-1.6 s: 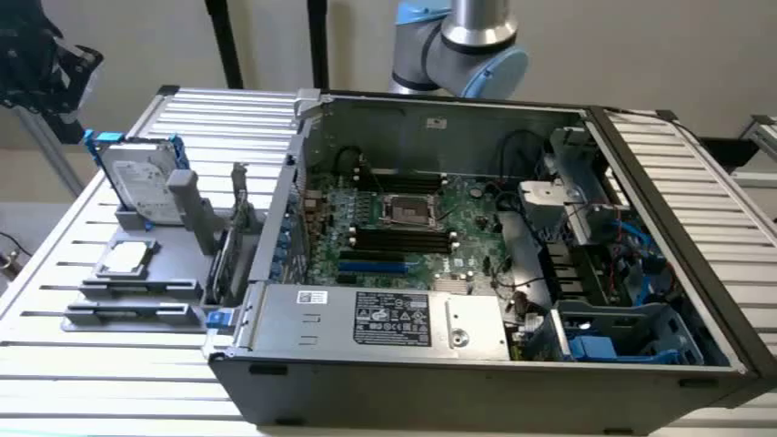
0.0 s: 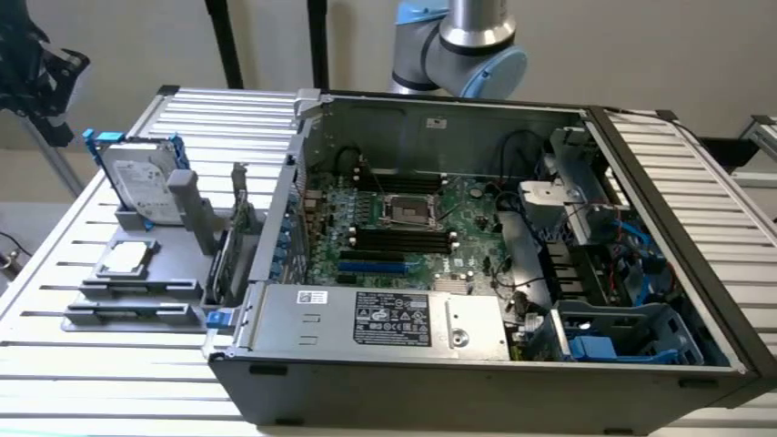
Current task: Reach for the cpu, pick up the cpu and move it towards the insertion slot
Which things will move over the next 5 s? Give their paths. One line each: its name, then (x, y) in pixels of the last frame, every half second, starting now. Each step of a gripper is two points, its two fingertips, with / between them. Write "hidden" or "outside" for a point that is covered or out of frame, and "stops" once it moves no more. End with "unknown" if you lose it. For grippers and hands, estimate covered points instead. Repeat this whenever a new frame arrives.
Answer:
gripper: (61, 141)/(61, 141) (54, 145)/(53, 145) (63, 147)/(45, 147) (76, 149)/(34, 148) (86, 152)/(28, 150) (95, 156)/(24, 154) (99, 163)/(29, 161) (102, 170)/(34, 168) (106, 176)/(39, 174) (109, 182)/(43, 180) (113, 188)/(48, 186)

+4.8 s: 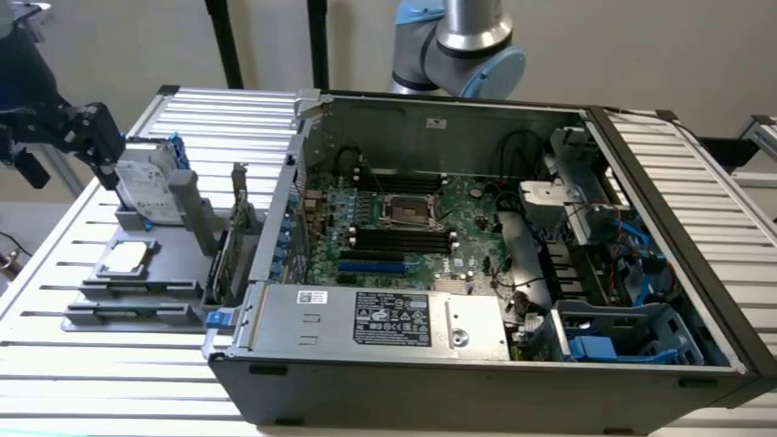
gripper: (111, 185)/(46, 184) (114, 192)/(50, 191) (116, 200)/(52, 199) (117, 209)/(54, 208) (120, 216)/(57, 215) (126, 221)/(64, 220) (133, 227)/(72, 226) (138, 232)/(78, 231) (141, 237)/(81, 236) (143, 241)/(84, 241) (140, 246)/(82, 245)

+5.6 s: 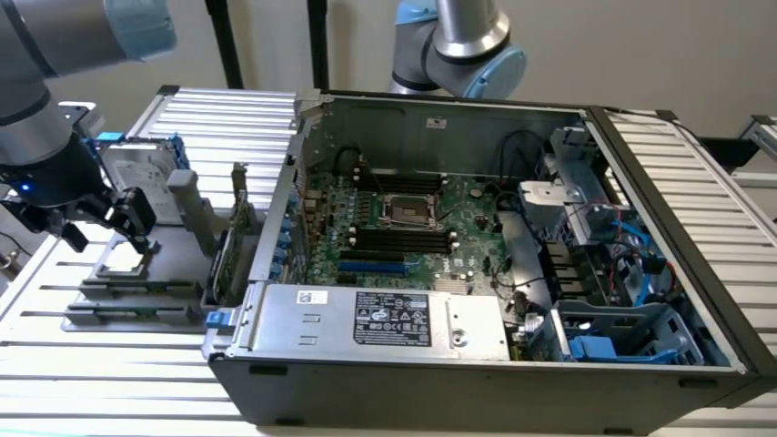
gripper: (143, 250)/(86, 249) (147, 251)/(92, 250) (149, 252)/(94, 252) (151, 253)/(97, 252) (151, 253)/(97, 252) (152, 254)/(98, 253) (153, 254)/(99, 254) (150, 256)/(104, 255) (144, 257)/(112, 257) stops

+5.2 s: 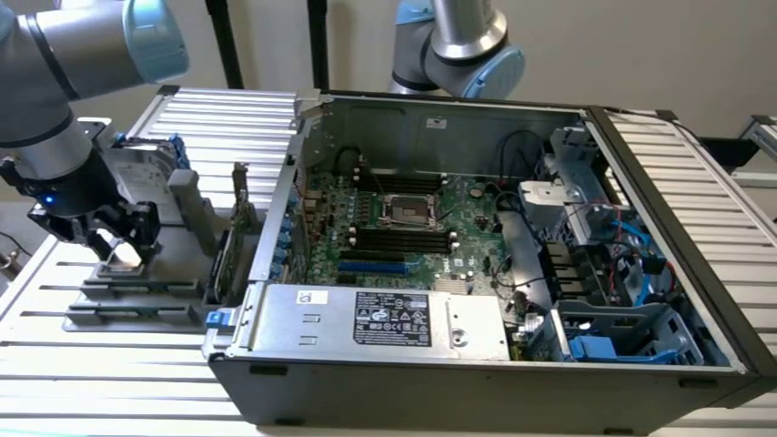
square silver CPU: (126, 257) (126, 257) (126, 257) (125, 256) (121, 252) (114, 241) (109, 229) (106, 215) (103, 202) (104, 188) (112, 174)
gripper: (145, 257)/(111, 257) (147, 257)/(108, 256) (148, 258)/(110, 258) (146, 259)/(112, 258) (141, 252)/(106, 251) (134, 241)/(99, 241) (129, 230)/(92, 229) (126, 218)/(87, 217) (123, 205)/(84, 205) (125, 192)/(84, 191) (132, 177)/(90, 176)

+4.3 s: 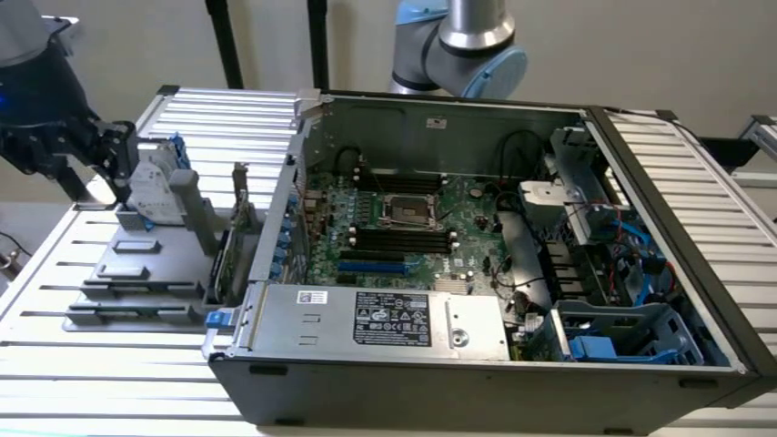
square silver CPU: (101, 194) (109, 180) (117, 165) (131, 154) (148, 147) (166, 139) (183, 131) (206, 129) (228, 128) (251, 126) (274, 124)
gripper: (124, 197)/(83, 196) (129, 183)/(87, 182) (139, 168)/(95, 166) (154, 155)/(109, 153) (170, 143)/(125, 142) (189, 136)/(143, 134) (211, 132)/(165, 130) (233, 129)/(187, 127) (255, 127)/(209, 126) (277, 126)/(232, 124) (299, 125)/(254, 123)

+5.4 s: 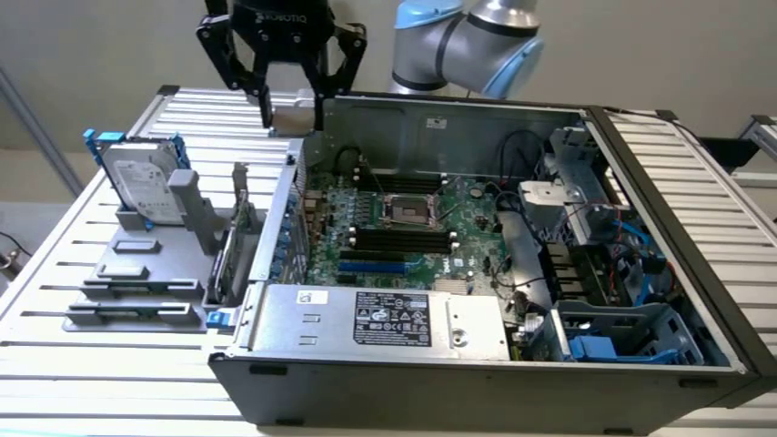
square silver CPU: (293, 123) (313, 120) (331, 117) (345, 112) (357, 106) (371, 103) (388, 104) (405, 104) (419, 107) (427, 113) (429, 112)
gripper: (317, 124)/(273, 122) (337, 122)/(294, 121) (355, 120)/(312, 118) (366, 114)/(325, 112) (376, 108)/(336, 106) (387, 103)/(348, 102) (403, 103)/(365, 101) (421, 105)/(384, 103) (437, 108)/(401, 107) (443, 115)/(408, 113) (444, 116)/(409, 113)

